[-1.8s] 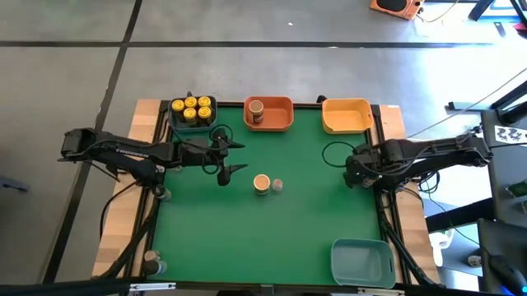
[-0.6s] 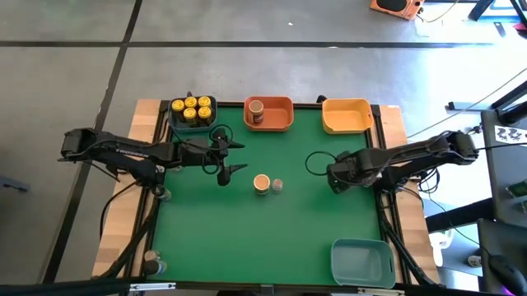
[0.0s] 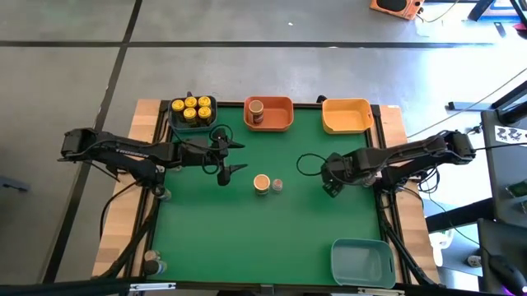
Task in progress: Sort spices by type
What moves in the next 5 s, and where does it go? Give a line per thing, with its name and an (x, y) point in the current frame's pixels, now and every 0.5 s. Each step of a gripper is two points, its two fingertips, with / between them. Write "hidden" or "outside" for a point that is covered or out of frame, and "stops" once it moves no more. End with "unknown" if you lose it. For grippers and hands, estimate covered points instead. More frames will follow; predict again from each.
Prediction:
dark spice jar with yellow lid: hidden hidden (291, 156) (293, 159) (293, 160) (293, 160) (293, 160) (293, 160) (291, 158) (268, 149) (223, 135)
robot's left gripper: (245, 147)/(247, 165) (245, 147)/(247, 165) (245, 147)/(247, 165) (245, 147)/(247, 165) (246, 148)/(248, 166) (270, 145)/(274, 161) (290, 145)/(293, 161) (297, 151)/(300, 166) (298, 153)/(299, 164) (275, 141)/(277, 153) (223, 125)/(231, 135)
robot's right gripper: (332, 182)/(340, 174) (303, 172)/(309, 163) (293, 161)/(298, 152) (290, 165)/(295, 154) (310, 167)/(314, 153) (311, 170)/(316, 158) (310, 171)/(316, 158) (309, 170)/(315, 158) (309, 173)/(314, 161) (309, 171)/(314, 159) (306, 167)/(312, 155)

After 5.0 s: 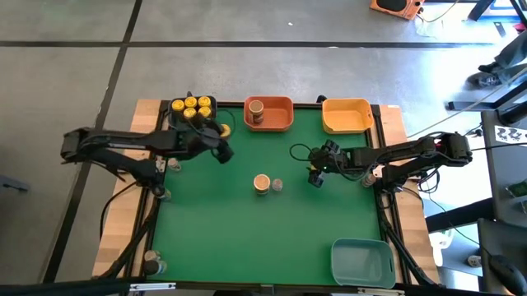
dark spice jar with yellow lid: (223, 135) hidden hidden hidden hidden hidden hidden hidden (179, 120) stops
robot's left gripper: (223, 125)/(231, 135) (189, 119)/(200, 124) (177, 114)/(189, 117) (175, 114)/(187, 116) (178, 110)/(190, 113) (180, 111)/(192, 114) (176, 112)/(187, 114) (176, 112)/(190, 115) (190, 113)/(203, 118) (224, 137)/(228, 150) (237, 164)/(238, 177)
robot's right gripper: (306, 167)/(312, 155) (306, 167)/(312, 155) (306, 167)/(312, 155) (306, 167)/(312, 155) (306, 167)/(312, 155) (306, 167)/(312, 155) (306, 168)/(312, 156) (306, 168)/(312, 156) (306, 168)/(312, 156) (301, 176)/(305, 163) (279, 181)/(279, 168)

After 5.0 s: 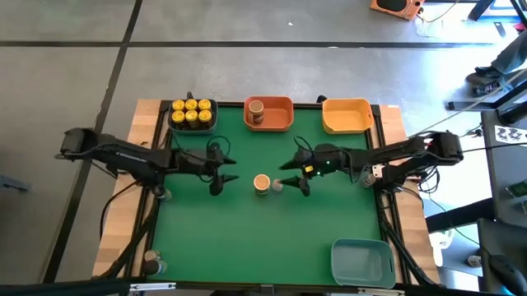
robot's left gripper: (237, 164)/(238, 177) (240, 175)/(241, 189) (243, 175)/(243, 188) (247, 177)/(247, 190) (252, 178)/(252, 192) (254, 177)/(254, 191) (254, 177)/(254, 191) (255, 177)/(255, 190) (254, 170)/(257, 182) (256, 150)/(260, 161) (263, 155)/(266, 166)
robot's right gripper: (279, 181)/(279, 168) (259, 186)/(260, 171) (257, 182)/(259, 167) (260, 188)/(262, 169) (256, 188)/(259, 170) (256, 188)/(259, 170) (256, 189)/(259, 172) (272, 181)/(276, 162) (280, 202)/(282, 183) (269, 204)/(272, 185) (268, 202)/(272, 184)

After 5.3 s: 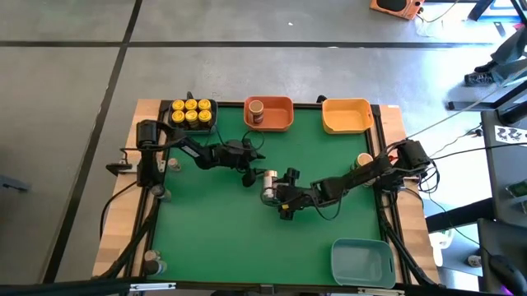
spice jar with copper lid: (269, 185) (269, 186) (267, 188) (265, 186) (264, 181) (263, 175) stops
robot's left gripper: (265, 159)/(267, 171) (267, 161)/(267, 174) (269, 162)/(269, 174) (271, 162)/(270, 174) (271, 162)/(270, 174) (270, 164)/(269, 176) (270, 159)/(268, 172) (247, 155)/(248, 168) (240, 158)/(241, 172) (244, 160)/(245, 173) (244, 160)/(245, 173)
robot's right gripper: (270, 201)/(274, 183) (270, 199)/(274, 181) (270, 198)/(273, 180) (270, 194)/(273, 176) (271, 185)/(274, 168) (273, 184)/(275, 166) (272, 184)/(275, 166) (270, 182)/(274, 163) (256, 176)/(262, 158) (254, 179)/(260, 162) (254, 180)/(260, 163)

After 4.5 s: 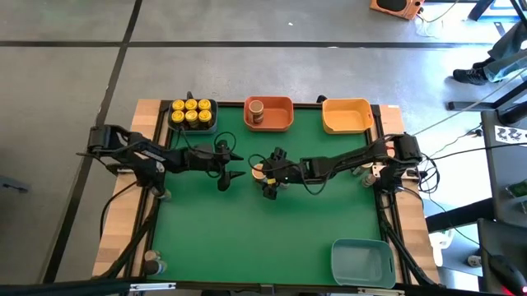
spice jar with copper lid: (260, 174) (260, 174) (260, 167) (266, 135) (274, 115) (278, 112) stops
robot's right gripper: (254, 179)/(260, 162) (254, 180)/(260, 163) (252, 174)/(256, 160) (261, 132)/(267, 118) (267, 113)/(275, 101) (271, 110)/(279, 100) (272, 110)/(282, 99) (278, 117)/(288, 103) (289, 178)/(293, 160) (285, 184)/(289, 168) (281, 186)/(286, 170)

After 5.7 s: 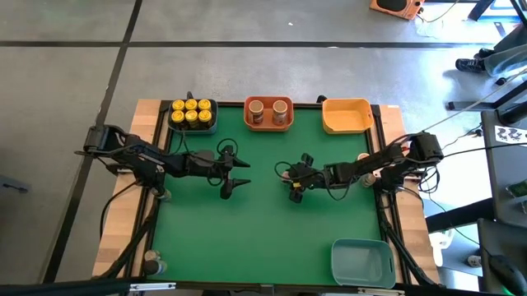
small pink spice shaker: (287, 178) (301, 154) (316, 129) (330, 111) hidden hidden hidden (333, 125) stops
robot's right gripper: (282, 179)/(285, 171) (293, 150)/(298, 142) (319, 116)/(327, 112) (332, 118)/(341, 115) (333, 118)/(341, 116) (332, 121)/(341, 119) (328, 123)/(342, 119) (332, 120)/(346, 115) (329, 130)/(341, 121) (342, 153)/(355, 145) (354, 152)/(370, 147)

